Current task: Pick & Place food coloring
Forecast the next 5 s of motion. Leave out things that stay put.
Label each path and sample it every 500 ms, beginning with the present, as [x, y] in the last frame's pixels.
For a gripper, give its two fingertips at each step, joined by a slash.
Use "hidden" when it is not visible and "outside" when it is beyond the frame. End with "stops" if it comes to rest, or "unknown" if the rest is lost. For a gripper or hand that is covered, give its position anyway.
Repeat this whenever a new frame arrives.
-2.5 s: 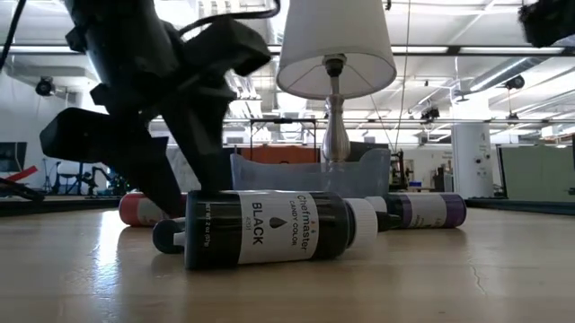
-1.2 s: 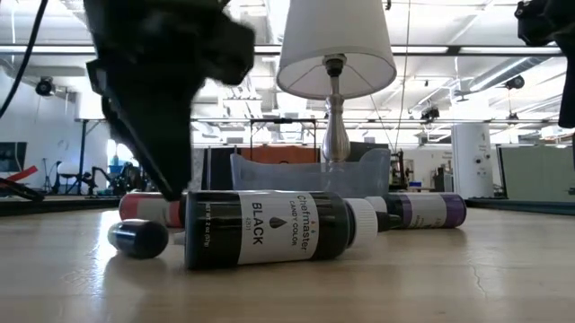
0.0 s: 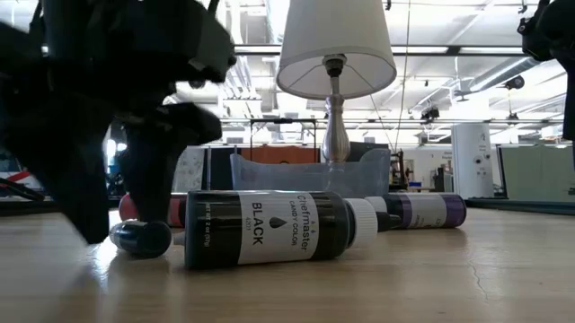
small dark food coloring bottle: [140, 238] [148, 237] [162, 224] [207, 155] hidden hidden hidden hidden hidden hidden hidden
robot's left gripper: [150, 235]/[104, 244] [142, 246]/[100, 256] [138, 242]/[127, 244] [185, 166]/[183, 166] [278, 104]/[279, 104] [297, 127]/[311, 123] [239, 119]/[259, 102] [213, 157]/[194, 160] [236, 192]/[206, 197] [242, 215]/[207, 220] [233, 237]/[210, 243]
robot's right gripper: [572, 140]/outside [572, 141]/outside [573, 141]/outside [571, 140]/outside [539, 113]/[556, 124] [538, 111]/[557, 124] [528, 93]/[534, 117] [510, 84]/[500, 111] [506, 88]/[504, 115] [503, 108]/[506, 130] [503, 108]/[507, 131]

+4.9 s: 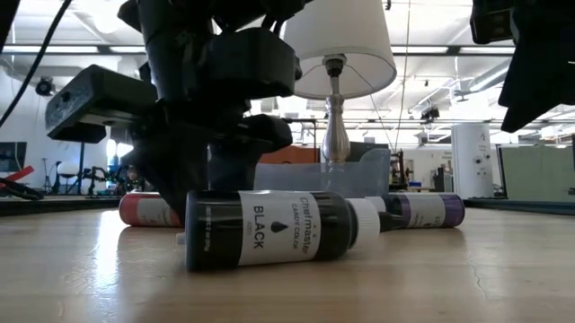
translucent plastic bin: [311, 183] [311, 183] [311, 183] [311, 183] [311, 183] [311, 183] [311, 183] [304, 184] [293, 184] stops
robot's left gripper: [235, 237]/[208, 244] [225, 239]/[215, 242] [245, 133]/[243, 133] [286, 133]/[292, 132] [303, 67]/[311, 41] [273, 147]/[292, 129] [222, 169]/[232, 165] [161, 151]/[183, 133] [139, 148]/[164, 135] [125, 171]/[149, 162] [125, 171]/[149, 162]
robot's right gripper: [503, 108]/[506, 131] [505, 111]/[509, 133] [501, 114]/[507, 134] [493, 108]/[500, 129] [497, 109]/[499, 129] [494, 112]/[491, 132] [513, 122]/[485, 150] [406, 184]/[372, 188] [361, 233]/[336, 230] [337, 234]/[325, 232] [334, 154]/[331, 156]

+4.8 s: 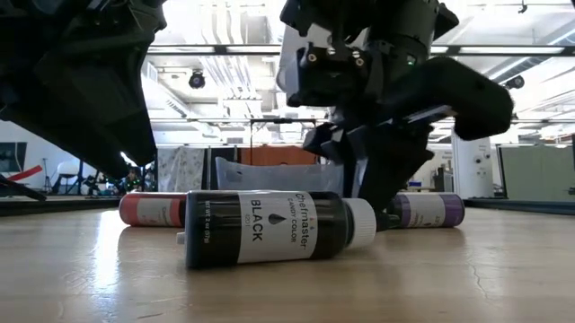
translucent plastic bin: [289, 184] [289, 184] [289, 184] [289, 184] [289, 184] [289, 184] [289, 184] [289, 184] [289, 184] [284, 184] [275, 185]
robot's left gripper: [125, 171]/[149, 162] [146, 174]/[166, 167] [249, 189]/[276, 178] [283, 205]/[314, 188] [274, 244]/[303, 239] [296, 228]/[304, 226] [318, 104]/[323, 102] [293, 136]/[309, 135] [230, 103]/[244, 105] [164, 112]/[180, 114] [126, 116]/[144, 115]
robot's right gripper: [355, 229]/[350, 228] [317, 117]/[321, 122] [379, 106]/[390, 118] [440, 112]/[457, 131] [433, 112]/[450, 134] [433, 113]/[449, 134] [431, 114]/[446, 134] [418, 102]/[424, 126] [396, 183]/[402, 190] [352, 193]/[365, 201] [325, 186]/[341, 192]

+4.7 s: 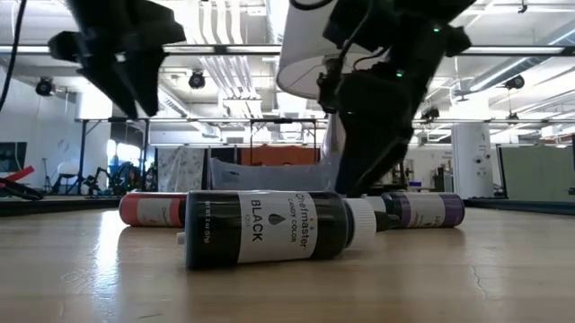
robot's left gripper: [138, 115]/[155, 115] [128, 116]/[146, 115] [130, 116]/[149, 115] [133, 117]/[152, 116] [146, 109]/[165, 105] [158, 104]/[174, 102] [176, 117]/[185, 115] [223, 106]/[235, 93] [213, 165]/[233, 147] [220, 216]/[246, 205] [173, 249]/[188, 251]
robot's right gripper: [339, 192]/[351, 198] [356, 206]/[365, 206] [356, 215]/[347, 211] [355, 230]/[348, 226] [348, 223]/[345, 222] [310, 156]/[312, 160] [289, 137]/[299, 143] [324, 116]/[334, 131] [373, 113]/[366, 130] [384, 114]/[373, 133] [388, 121]/[378, 139]

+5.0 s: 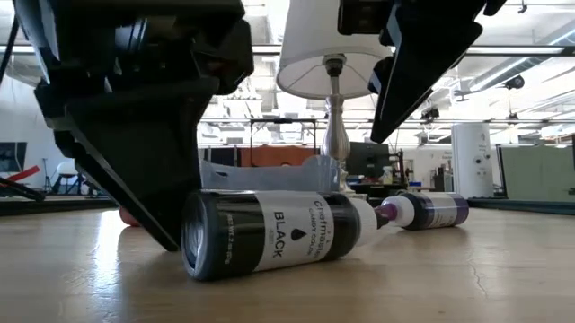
small white-capped food coloring bottle: hidden hidden hidden [275, 57] [271, 123] hidden hidden hidden hidden hidden hidden
robot's left gripper: [173, 249]/[188, 251] [207, 252]/[216, 267] [214, 262]/[216, 273] [265, 84]/[267, 84] [254, 131]/[261, 133] [258, 69]/[272, 63] [172, 64]/[198, 37] [124, 96]/[148, 72] [118, 103]/[140, 87] stops
robot's right gripper: [388, 121]/[378, 139] [422, 118]/[408, 136] [563, 164]/[529, 175] [442, 23]/[445, 53] [417, 28]/[426, 51] [456, 101]/[439, 113] [322, 122]/[304, 137] [299, 206]/[280, 208] [314, 214]/[296, 216] [306, 229]/[288, 229] [293, 238]/[283, 235]

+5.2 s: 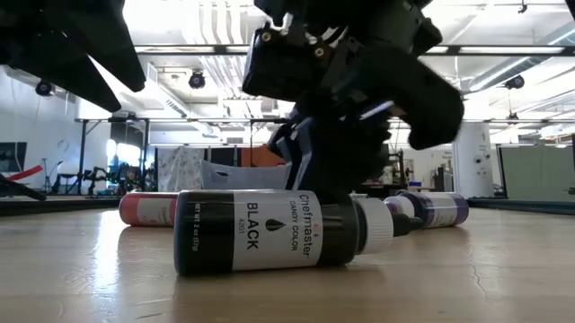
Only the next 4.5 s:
purple candy color bottle: [423, 211] [423, 211] [423, 211] [423, 211] [423, 211] [423, 211] [428, 211] [420, 208] [358, 114] [349, 102]
robot's left gripper: [121, 106]/[144, 91] [125, 108]/[149, 95] [151, 136]/[167, 136] [195, 157]/[182, 162] [203, 142]/[200, 132] [150, 107]/[156, 84] [143, 108]/[150, 85] [146, 112]/[156, 92] [145, 113]/[156, 93] [139, 116]/[149, 96]
robot's right gripper: [286, 236]/[282, 235] [260, 108]/[264, 111] [283, 116]/[293, 126] [363, 102]/[356, 111] [468, 152]/[428, 149] [441, 196]/[392, 187] [443, 228]/[398, 219] [436, 234]/[400, 227] [317, 101]/[316, 110] [323, 75]/[332, 91]

